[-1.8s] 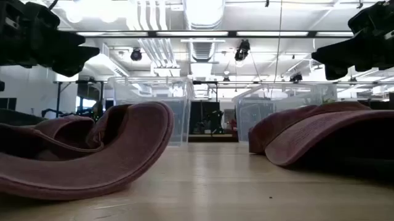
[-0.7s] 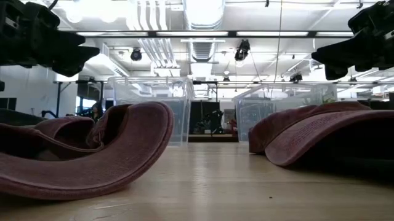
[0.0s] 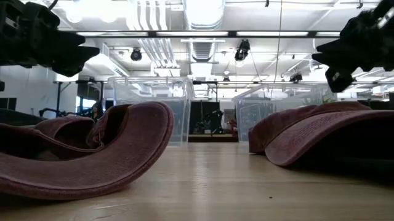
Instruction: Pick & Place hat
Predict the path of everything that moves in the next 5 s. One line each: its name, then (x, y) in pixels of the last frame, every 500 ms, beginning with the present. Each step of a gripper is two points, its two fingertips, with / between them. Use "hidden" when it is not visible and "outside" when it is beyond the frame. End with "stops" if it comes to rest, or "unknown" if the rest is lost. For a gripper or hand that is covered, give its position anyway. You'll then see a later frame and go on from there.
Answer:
maroon baseball cap: (332, 138) (332, 138) (332, 138) (332, 138) (332, 138) (332, 138) (333, 137) (337, 136) (341, 135) (344, 133) (351, 130)
robot's left gripper: (94, 49)/(82, 39) (96, 52)/(84, 43) (91, 14)/outside (92, 17)/outside (101, 40)/(94, 19) (102, 61)/(98, 42) (99, 62)/(93, 43) (99, 64)/(93, 44) (100, 66)/(95, 47) (100, 70)/(95, 51) (100, 70)/(95, 52)
robot's right gripper: (316, 50)/(313, 56) (304, 35)/(303, 42) (293, 13)/(294, 22) (305, 1)/(309, 16) outside outside (358, 139)/(346, 119) (376, 110)/(366, 96) outside outside outside/(387, 130)

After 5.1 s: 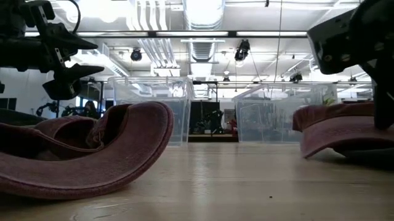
maroon baseball cap: (353, 131) (360, 131) (358, 134) (358, 134) (358, 134) (341, 136) (323, 139) (298, 139) (261, 136) (239, 134) (232, 133)
dark green baseball cap: (385, 157) (388, 155) (387, 153) (387, 153) (387, 153) (382, 152) (378, 151) (366, 147) (343, 142) (329, 138) (310, 132)
robot's left gripper: (100, 70)/(95, 52) (100, 71)/(95, 53) (99, 75)/(95, 56) (99, 77)/(95, 58) (98, 76)/(95, 57) (99, 74)/(96, 55) (99, 74)/(96, 54) (98, 74)/(96, 54) (103, 40)/(97, 19) (120, 17)/outside (159, 52)/(152, 37)
robot's right gripper: outside/(382, 130) (393, 146)/(390, 132) (377, 106)/(377, 106) (334, 35)/(335, 35) (300, 56)/(335, 69) (357, 53)/(385, 52) (380, 106)/outside (264, 129)/(290, 146) (280, 85)/(309, 94) (288, 117)/(320, 126) (252, 104)/(285, 122)

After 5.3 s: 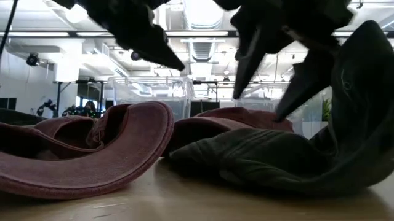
maroon baseball cap: (227, 133) (227, 133) (219, 134) (214, 134) stops
dark green baseball cap: (299, 129) (300, 129) (287, 129) (281, 129) (281, 129) (282, 129) (285, 129) stops
clear plastic bin: (151, 111) (154, 111) (163, 110) (168, 110) (168, 110) (168, 110) (161, 98) (155, 86) (147, 83) (137, 107) (139, 113)
robot's left gripper: (182, 60)/(177, 53) (215, 74)/(211, 69) (203, 118)/(203, 118) (196, 55)/(196, 55) (156, 54)/(158, 57) (155, 71)/(157, 79) (154, 80)/(155, 88) (148, 72)/(148, 72) (127, 59)/(128, 59) (115, 86)/(120, 84) (105, 75)/(118, 71)
robot's right gripper: (240, 99)/(275, 120) (251, 20)/(301, 71) (218, 16)/(267, 61) (218, 47)/(259, 79) (225, 69)/(264, 92) (245, 77)/(283, 97) (256, 90)/(293, 108) (265, 89)/(303, 109) (257, 85)/(297, 105) (245, 73)/(284, 95) (245, 74)/(284, 95)

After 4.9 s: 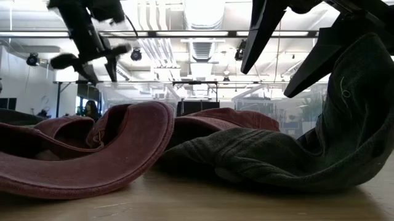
maroon baseball cap: (214, 134) (214, 134) (214, 134) (246, 134) (286, 134) (308, 135) (302, 136) (280, 117) hidden (215, 46) (175, 39)
maroon baseball cap: (79, 151) (79, 151) (79, 151) (79, 151) (80, 151) (81, 146) (83, 132) (85, 134) (74, 134) (65, 135) (65, 135)
dark green baseball cap: (286, 129) (286, 129) (286, 129) (306, 138) (332, 150) (346, 157) (342, 157) (302, 107) (262, 98) (254, 99) (254, 99)
robot's left gripper: (105, 84)/(118, 80) (118, 26)/(120, 11) (129, 58)/(131, 40) (143, 99)/(142, 88) (128, 100)/(130, 82) (206, 65)/(227, 25) (244, 118)/(266, 83) (246, 94)/(262, 65) (248, 89)/(250, 86) (208, 12)/(209, 11) outside
robot's right gripper: (245, 73)/(284, 95) (214, 36)/(237, 60) (214, 94)/(243, 106) (227, 116)/(251, 122) (290, 134)/(321, 139) (306, 110)/(336, 115) (311, 135)/(345, 144) (302, 124)/(336, 136) (288, 107)/(318, 119) (316, 37)/(342, 46) (309, 34)/(333, 42)

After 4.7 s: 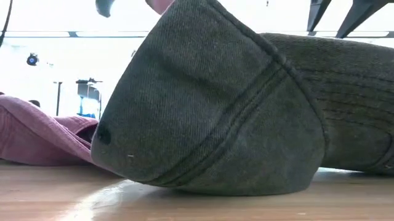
maroon baseball cap: (194, 21) (163, 51) (139, 75) hidden hidden hidden hidden hidden hidden hidden hidden
maroon baseball cap: (65, 135) (65, 135) (65, 135) (65, 135) (65, 135) (66, 134) (71, 132) (90, 88) (140, 41) (171, 60) (150, 80)
robot's left gripper: outside (122, 10)/(123, 10) (125, 55)/(129, 54) (133, 37)/(142, 32) (70, 8)/outside outside outside (25, 110)/(21, 91) outside outside outside
robot's right gripper: (311, 33)/(336, 41) (305, 35)/(329, 43) (299, 38)/(324, 46) (289, 36)/(313, 46) (207, 37)/(227, 59) (161, 104)/(182, 120) (134, 132)/(155, 146) (144, 108)/(144, 109) (173, 31)/(173, 31) (178, 53)/(178, 53) (156, 73)/(157, 73)

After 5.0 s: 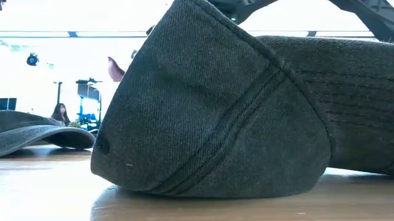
maroon baseball cap: (150, 80) (150, 103) stops
dark green baseball cap: (31, 132) (31, 132) (34, 134) (37, 136) (41, 137) (43, 137) (46, 136) (111, 104) (192, 64) (240, 40) hidden
robot's left gripper: outside outside (18, 56)/(16, 52) (12, 124)/(15, 123) (68, 107)/(76, 90) (54, 102)/(58, 98) (45, 137)/(52, 125) (89, 73)/(93, 58) outside outside (118, 2)/outside
robot's right gripper: (156, 73)/(157, 73) (163, 55)/(168, 57) (165, 25)/(181, 36) (129, 67)/(148, 83) (151, 112)/(172, 125) (134, 125)/(154, 142) (92, 107)/(109, 129) (107, 81)/(108, 82) (208, 14)/(208, 14) (258, 20)/(259, 20) (262, 65)/(262, 65)

